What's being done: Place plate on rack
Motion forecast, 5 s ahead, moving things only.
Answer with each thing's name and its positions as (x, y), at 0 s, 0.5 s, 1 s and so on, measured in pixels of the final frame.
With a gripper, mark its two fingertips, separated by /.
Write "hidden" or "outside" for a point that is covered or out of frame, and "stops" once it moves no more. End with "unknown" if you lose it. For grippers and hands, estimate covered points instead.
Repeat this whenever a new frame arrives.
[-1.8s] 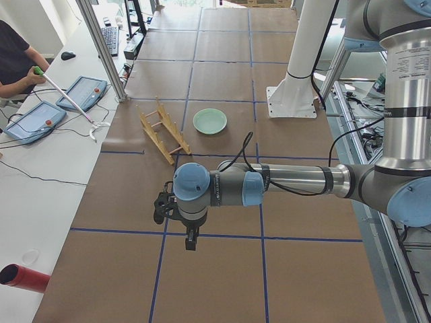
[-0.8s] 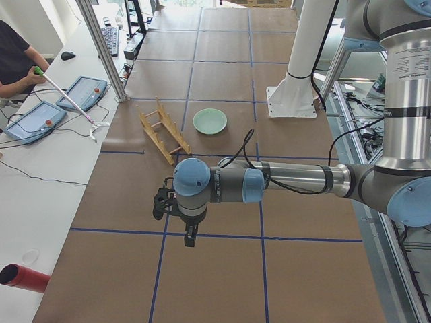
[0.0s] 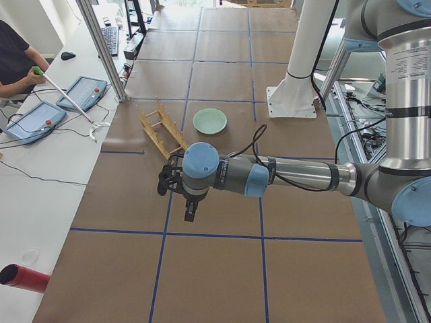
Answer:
light green plate: (209, 121) (209, 121) (209, 121) (209, 121) (209, 121) (209, 121) (209, 121) (209, 122) (202, 112) (187, 89) (168, 79)
robot's left gripper: (189, 216)/(195, 191) (196, 166)/(197, 145) (200, 124)/(197, 107) (211, 107)/(207, 95) (216, 115)/(213, 106) (210, 115)/(208, 107) (207, 115)/(206, 109) (206, 116)/(206, 110) (204, 110)/(204, 110) (188, 79)/(187, 79) (162, 55)/(161, 55)

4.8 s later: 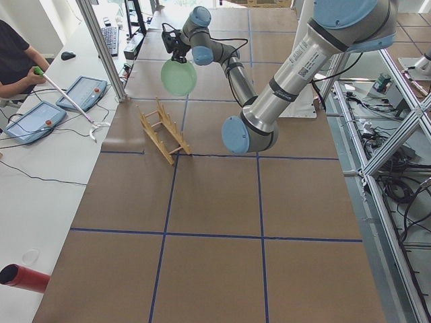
light green plate: (178, 77) (156, 81) (141, 85) (143, 90) (144, 96) (147, 100) (150, 103) stops
robot's left gripper: (174, 62)/(174, 61) (149, 57)/(149, 56) (134, 68)/(134, 67) (135, 73)/(135, 73) (140, 77)/(140, 77) (144, 82)/(144, 82) (145, 87)/(145, 86) (147, 88)/(147, 88) (147, 91)/(145, 85) (144, 108)/(140, 89) (152, 164)/(153, 144)

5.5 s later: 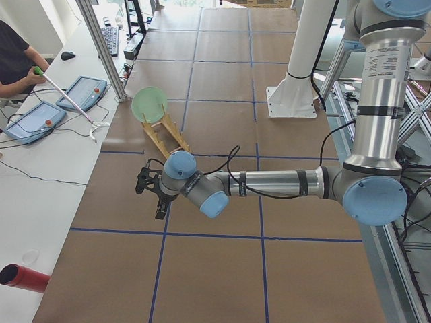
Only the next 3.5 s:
robot's left gripper: (159, 214)/(165, 193) (167, 231)/(174, 207) (188, 236)/(191, 210) (210, 243)/(210, 217) (208, 240)/(208, 214) (196, 233)/(198, 208) (188, 235)/(190, 209) (187, 238)/(190, 212)

